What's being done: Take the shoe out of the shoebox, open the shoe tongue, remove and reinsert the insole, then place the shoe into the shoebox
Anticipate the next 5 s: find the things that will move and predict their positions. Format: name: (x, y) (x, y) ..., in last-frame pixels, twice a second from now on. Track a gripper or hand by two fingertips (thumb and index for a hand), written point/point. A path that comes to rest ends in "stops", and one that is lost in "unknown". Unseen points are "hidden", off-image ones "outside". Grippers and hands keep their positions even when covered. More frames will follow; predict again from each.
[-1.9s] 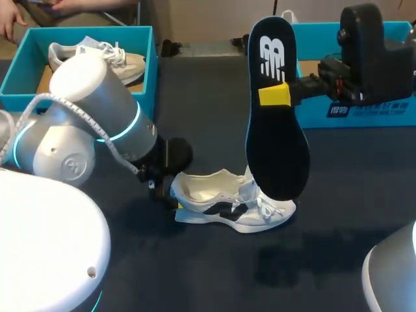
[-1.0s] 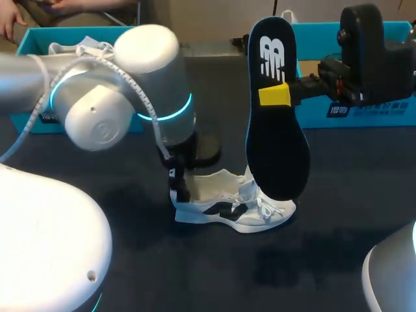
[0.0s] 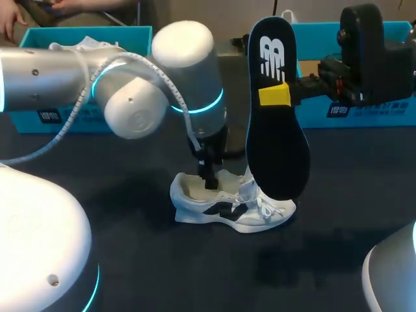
white sneaker: (231, 203) (231, 202) (232, 201) (230, 201) (218, 201) (206, 202) (205, 208) (211, 215) (216, 216) (220, 216) (220, 216)
hand on the left: (27, 24)/(13, 42) (30, 11)/(25, 23) (31, 2)/(34, 10) stops
robot's left gripper: (218, 166)/(215, 190) (219, 178)/(218, 189) (221, 184)/(221, 186) (221, 177)/(220, 178) (216, 176)/(215, 177) (211, 175)/(210, 175) (216, 186)/(214, 187) (223, 196)/(221, 196) (227, 198)/(225, 198) (233, 198)/(229, 199) (250, 183)/(223, 191)

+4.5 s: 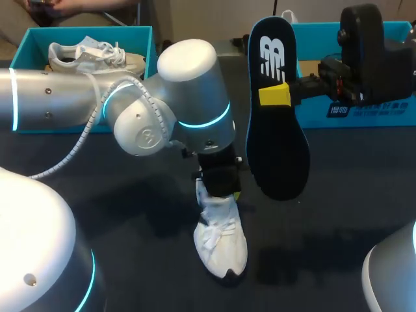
black and blue insole: (276, 113) (276, 113) (276, 113) (276, 113) (276, 113) (276, 113) (276, 110) (278, 103) (279, 96) (275, 93) (267, 92)
robot's left gripper: (233, 198)/(229, 199) (250, 183)/(223, 191) (244, 158)/(213, 176) (230, 133)/(204, 158) (211, 120)/(194, 150) (211, 121)/(195, 152) (209, 113)/(198, 146) (201, 107)/(197, 138) (191, 94)/(191, 124) stops
robot's right gripper: (259, 98)/(259, 97) (259, 98)/(259, 97) (259, 98)/(259, 97) (259, 98)/(259, 97) (259, 98)/(259, 97) (259, 98)/(259, 97) (259, 98)/(259, 97) (259, 98)/(259, 97) (271, 78)/(270, 78) (262, 68)/(262, 68) (252, 60)/(252, 60)

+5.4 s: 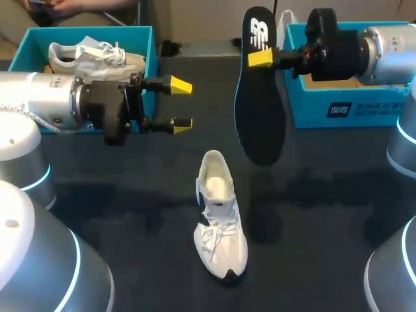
black and blue insole: (260, 92) (252, 92) (248, 96) (241, 99) (238, 101) (232, 113) stops
robot's left gripper: (191, 92)/(191, 123) (191, 92)/(191, 123) (191, 92)/(191, 123) (191, 92)/(191, 123) (191, 92)/(191, 123) (191, 92)/(191, 123) (190, 96)/(190, 126) (204, 98)/(204, 127) (218, 100)/(217, 122) (224, 107)/(223, 119) (229, 107)/(228, 114)
robot's right gripper: (248, 63)/(248, 63) (245, 61)/(245, 62) (242, 65)/(241, 65) (236, 68)/(236, 69) (233, 68)/(233, 69) (227, 87)/(227, 88) (229, 90)/(229, 91) stops

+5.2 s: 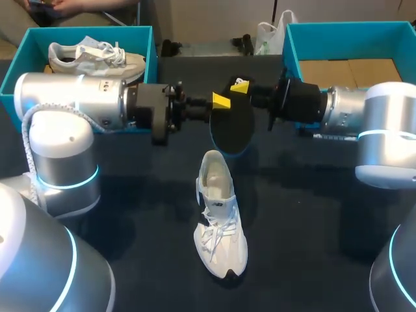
black and blue insole: (233, 116) (231, 115) (228, 114) (211, 113) (186, 109) (174, 100) (174, 83) (170, 81) (167, 90) (168, 102) (173, 113)
robot's left gripper: (229, 106)/(228, 113) (233, 107)/(233, 110) (233, 107)/(233, 109) (209, 106)/(209, 108) (183, 101)/(183, 104) (174, 97)/(174, 100) (171, 78)/(171, 81) (164, 84)/(164, 85) (164, 86)/(163, 87) (166, 97)/(166, 96) (172, 104)/(172, 103)
robot's right gripper: (230, 90)/(230, 91) (230, 90)/(230, 91) (231, 84)/(229, 94) (250, 71)/(241, 106) (254, 71)/(244, 107) stops

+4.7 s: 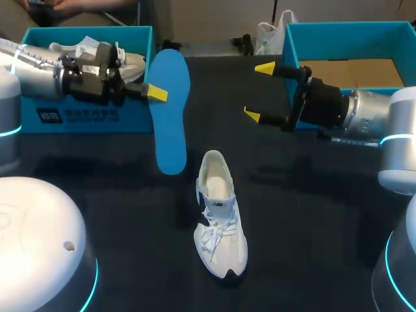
black and blue insole: (169, 109) (176, 117) (184, 121) (189, 125) stops
hand on the left: (29, 2)/(30, 10) (37, 2)/(30, 10) (40, 2)/(30, 10) (40, 2)/(30, 10) (40, 2)/(30, 10) (40, 2)/(30, 10) (40, 2)/(30, 10) (36, 2)/(28, 9) (29, 1)/(25, 8) stops
robot's left gripper: (166, 99)/(166, 98) (175, 105)/(175, 104) (181, 107)/(181, 106) (187, 111)/(187, 109) stops
robot's right gripper: (254, 71)/(245, 107) (250, 73)/(247, 106) (244, 66)/(249, 99) (229, 63)/(245, 93) (202, 60)/(231, 83) (174, 68)/(211, 86) (162, 75)/(202, 86) (165, 71)/(207, 78) (173, 64)/(213, 80) (191, 57)/(223, 85) (208, 71)/(231, 104)

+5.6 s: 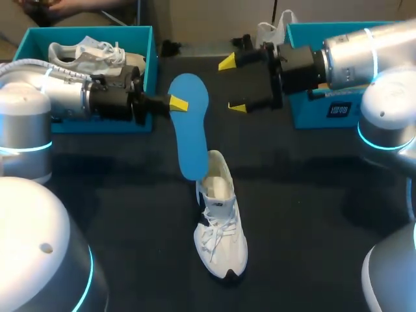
black and blue insole: (190, 125) (178, 104) (180, 95) (180, 91) (179, 90) (179, 97) (186, 110) (188, 118) (189, 116) (190, 113) (191, 111)
robot's left gripper: (187, 109)/(187, 108) (175, 96)/(175, 95) (179, 95)/(179, 95) (177, 96)/(177, 97) (176, 99)/(176, 101) (177, 102)/(177, 104) (183, 108)/(182, 110) (187, 115)/(186, 116) (186, 111)/(186, 112) (187, 107)/(187, 109) (189, 107)/(188, 108)
robot's right gripper: (219, 70)/(228, 104) (225, 71)/(230, 105) (225, 71)/(230, 105) (225, 71)/(230, 105) (224, 71)/(230, 105) (225, 71)/(230, 105) (225, 71)/(230, 105) (224, 71)/(230, 105) (224, 72)/(230, 106) (216, 94)/(223, 126) (212, 96)/(220, 127)

